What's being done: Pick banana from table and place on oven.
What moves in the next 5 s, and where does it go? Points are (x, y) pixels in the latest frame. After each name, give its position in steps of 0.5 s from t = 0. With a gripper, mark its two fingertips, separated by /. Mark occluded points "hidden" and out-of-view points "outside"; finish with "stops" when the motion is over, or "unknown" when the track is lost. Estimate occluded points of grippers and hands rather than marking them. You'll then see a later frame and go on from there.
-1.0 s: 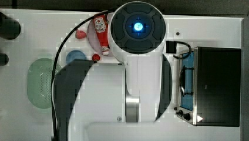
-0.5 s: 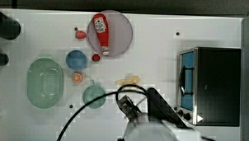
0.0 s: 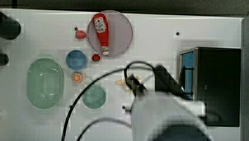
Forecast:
peeled toy banana: (129, 83) hidden (129, 83) (129, 83) (129, 88) (130, 90) (134, 80) (156, 66) (192, 77) hidden hidden
gripper: (153, 105)/(135, 82) (141, 91)/(128, 76) (138, 89)/(127, 75) (138, 90)/(128, 78) (132, 89)/(127, 83) (132, 90)/(128, 85) (138, 82)/(133, 75) (160, 67)/(154, 58) (203, 82)/(198, 74) (220, 92)/(215, 85) (219, 93)/(209, 79)

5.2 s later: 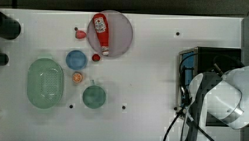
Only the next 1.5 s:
gripper: (221, 93)/(208, 78) (218, 93)/(200, 77) (165, 67)/(142, 50) (115, 77)/(90, 60)

